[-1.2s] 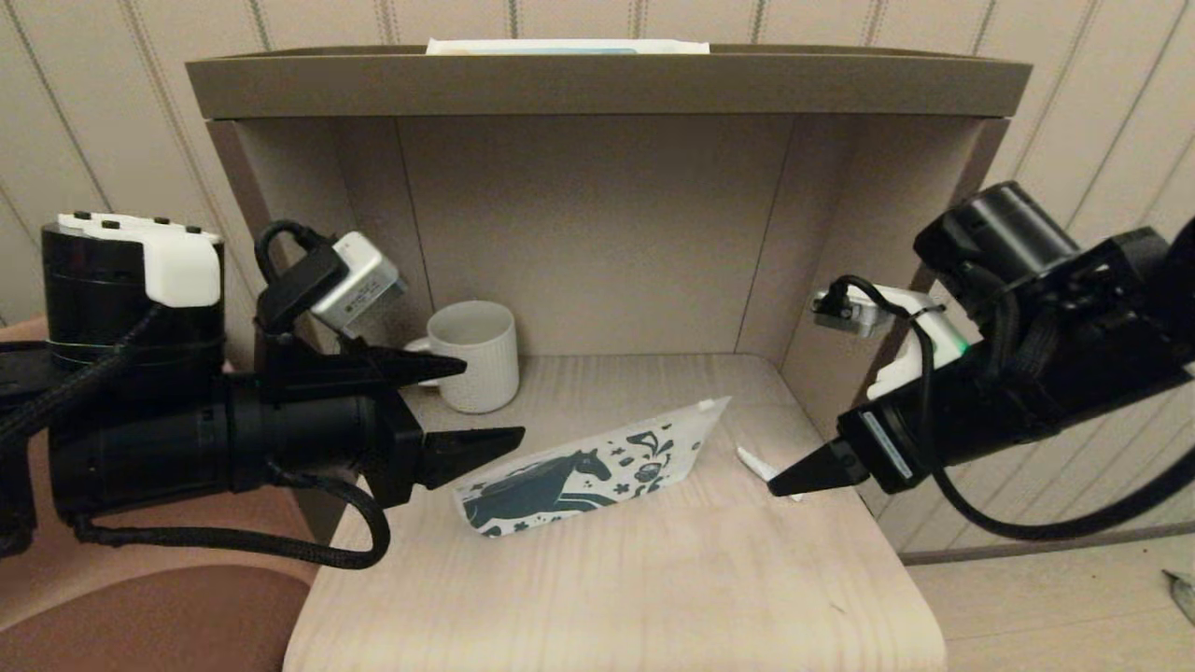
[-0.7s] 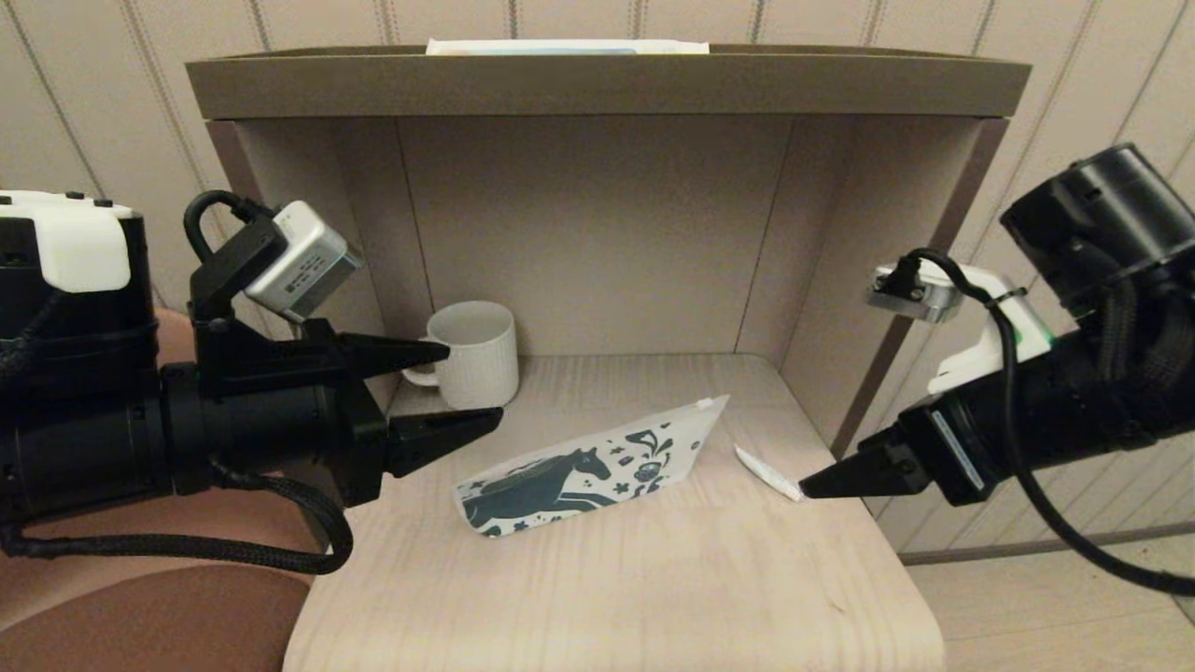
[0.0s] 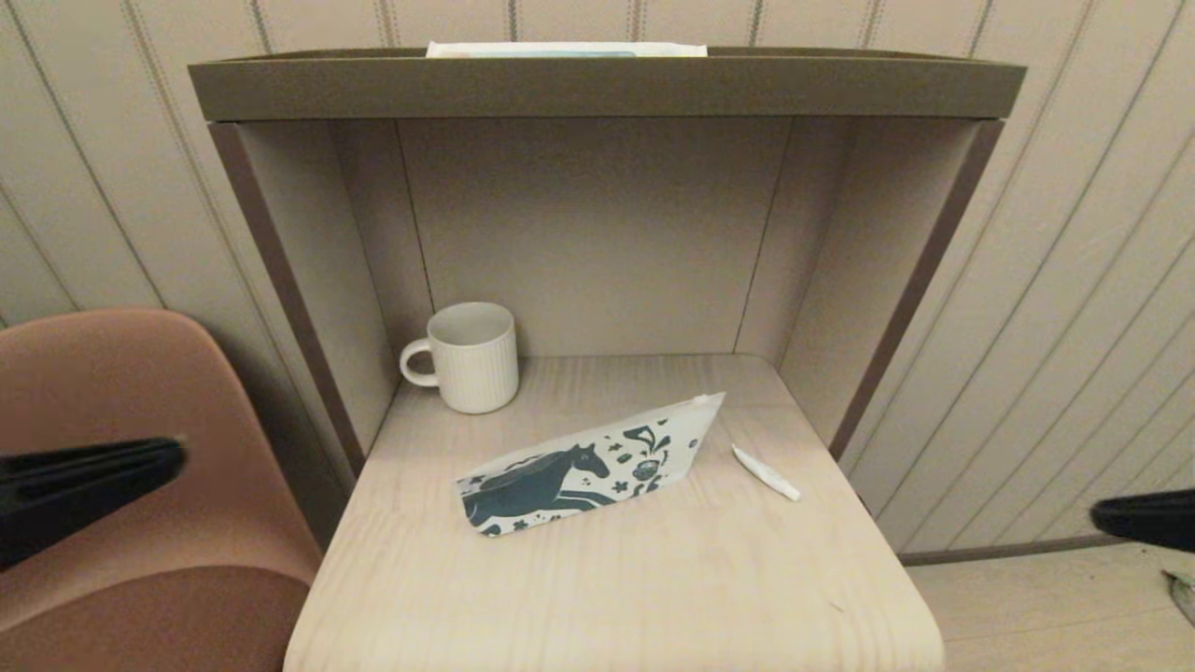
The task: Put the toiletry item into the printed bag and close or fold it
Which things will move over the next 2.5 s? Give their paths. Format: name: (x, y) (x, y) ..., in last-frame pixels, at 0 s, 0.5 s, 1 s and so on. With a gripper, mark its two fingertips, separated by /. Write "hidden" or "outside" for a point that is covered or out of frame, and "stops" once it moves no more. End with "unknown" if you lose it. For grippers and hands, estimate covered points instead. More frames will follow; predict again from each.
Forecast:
robot's left gripper: (181, 449)/(183, 451) outside outside outside outside outside
robot's right gripper: (1090, 523)/(1092, 520) outside outside outside outside outside

